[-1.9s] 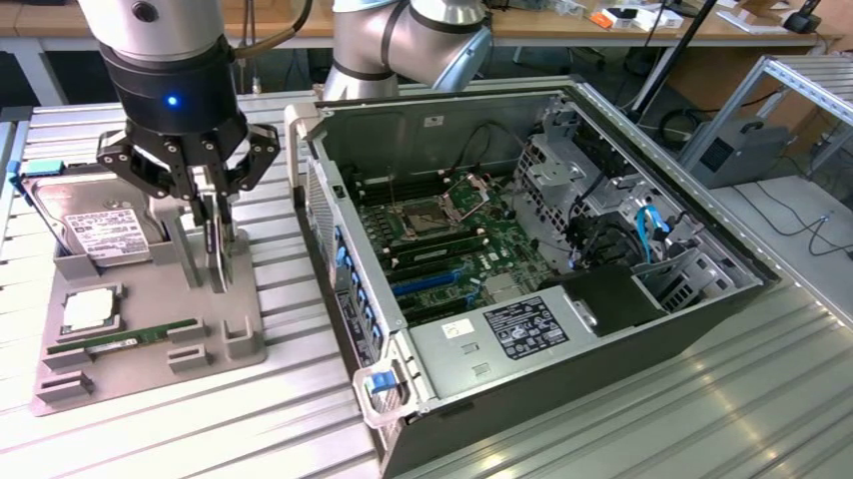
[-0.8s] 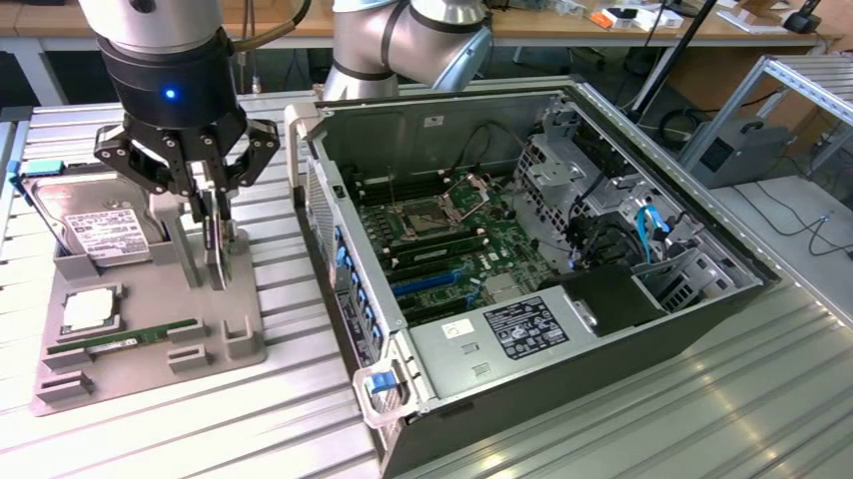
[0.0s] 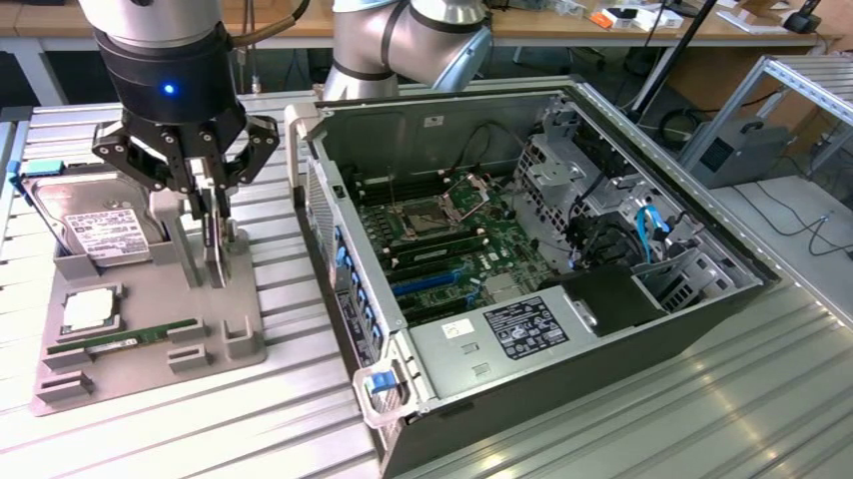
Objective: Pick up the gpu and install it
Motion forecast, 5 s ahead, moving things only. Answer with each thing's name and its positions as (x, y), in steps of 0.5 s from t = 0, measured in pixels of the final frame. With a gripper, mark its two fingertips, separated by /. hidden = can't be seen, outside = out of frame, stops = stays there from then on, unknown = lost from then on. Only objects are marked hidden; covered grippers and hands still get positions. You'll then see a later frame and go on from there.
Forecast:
graphics card: (215, 233) (213, 231) (212, 229) (212, 227) (212, 225) (211, 222) (210, 218) (209, 215) (209, 211) (208, 206) (207, 201)
gripper: (225, 209)/(205, 211) (224, 208)/(205, 210) (224, 205)/(204, 208) (223, 204)/(204, 206) (223, 203)/(203, 205) (223, 201)/(203, 203) (222, 197)/(202, 199) (221, 193)/(201, 195) (221, 190)/(200, 192) (219, 185)/(199, 187) (218, 180)/(197, 182)

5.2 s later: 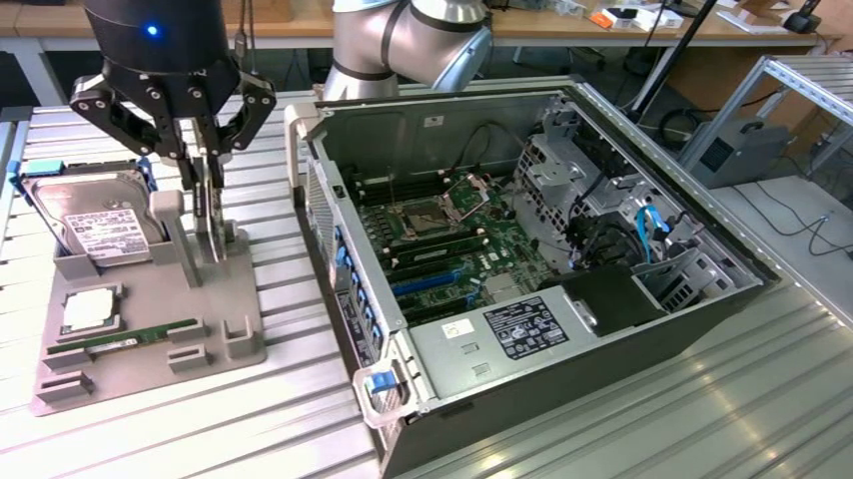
graphics card: (207, 200) (206, 195) (205, 191) (203, 187) (203, 182) (201, 176) (200, 171) (201, 168) (202, 167) (210, 165) (220, 164)
gripper: (218, 179)/(197, 181) (217, 175)/(196, 177) (216, 171)/(195, 173) (215, 166)/(193, 167) (214, 161)/(192, 163) (213, 155)/(191, 157) (212, 149)/(189, 150) (210, 143)/(188, 145) (212, 143)/(189, 145) (221, 142)/(198, 144) (233, 141)/(212, 143)

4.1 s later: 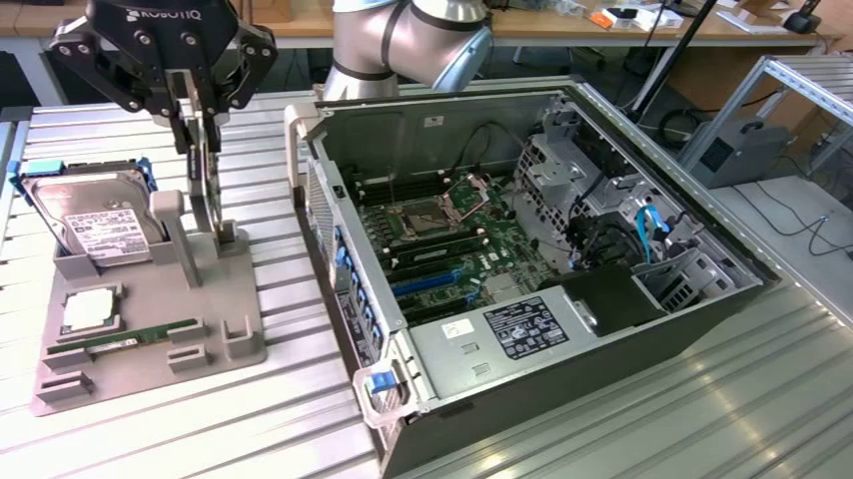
graphics card: (203, 166) (212, 165) (222, 164) (231, 163) (241, 161) (248, 160) (255, 160) (262, 159) (272, 158) (280, 157) (286, 156)
gripper: (214, 143)/(192, 144) (222, 142)/(200, 144) (235, 141)/(213, 142) (243, 140)/(222, 142) (251, 139)/(229, 141) (259, 139)/(238, 140) (264, 138)/(244, 139) (273, 137)/(252, 139) (281, 136)/(261, 138) (289, 136)/(268, 137) (295, 135)/(275, 136)

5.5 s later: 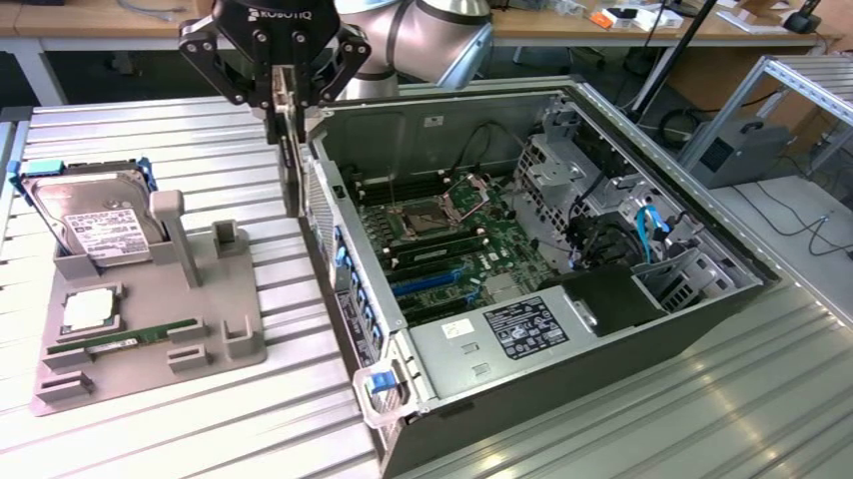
graphics card: (291, 156) (296, 155) (303, 154) (309, 153) (316, 153) (323, 152) (329, 152) (337, 151) (345, 151) (354, 149) (361, 149)
gripper: (300, 135)/(280, 136) (305, 134)/(286, 135) (311, 134)/(291, 135) (317, 133)/(297, 134) (323, 132)/(303, 134) (329, 132)/(310, 133) (338, 131)/(319, 132) (345, 130)/(327, 131) (355, 129)/(337, 130) (362, 128)/(344, 130) (370, 128)/(352, 129)

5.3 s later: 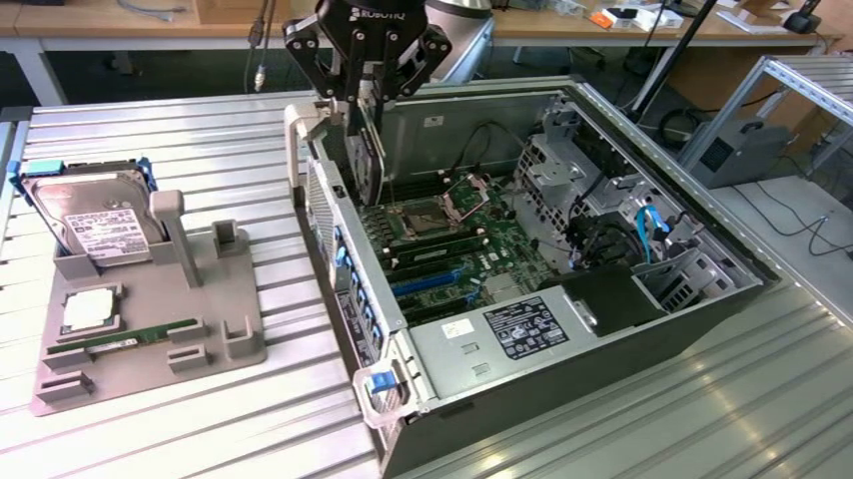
graphics card: (365, 149) (371, 148) (377, 147) (382, 146) (388, 147) (398, 148) (411, 148) (424, 150) (437, 151) (448, 151) (459, 152)
gripper: (373, 127)/(355, 128) (380, 127)/(362, 128) (385, 126)/(367, 127) (390, 126)/(373, 127) (395, 126)/(378, 127) (406, 127)/(390, 128) (423, 129)/(406, 130) (434, 130)/(418, 131) (446, 130)/(431, 131) (456, 132)/(441, 133) (465, 134)/(450, 135)

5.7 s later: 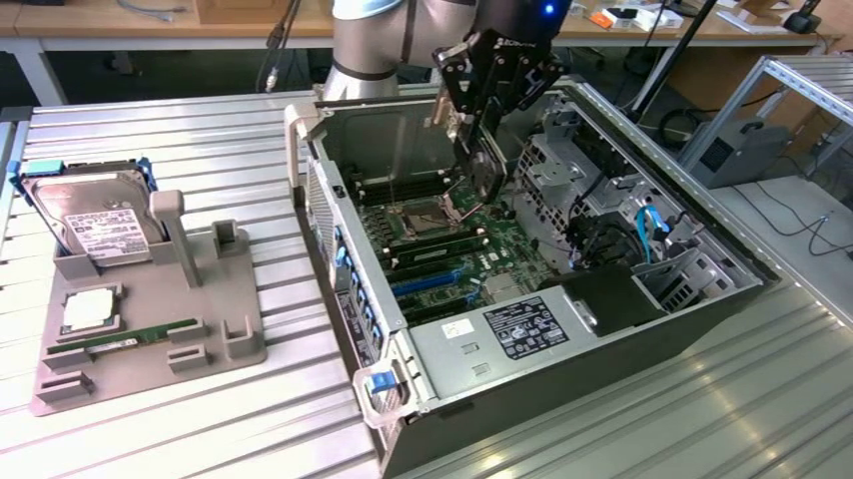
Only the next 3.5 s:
graphics card: (475, 153) (488, 152) (502, 152) (511, 152) stops
gripper: (487, 137)/(472, 138) (503, 137)/(490, 139) (517, 138)/(504, 139) (529, 138)/(516, 139) stops

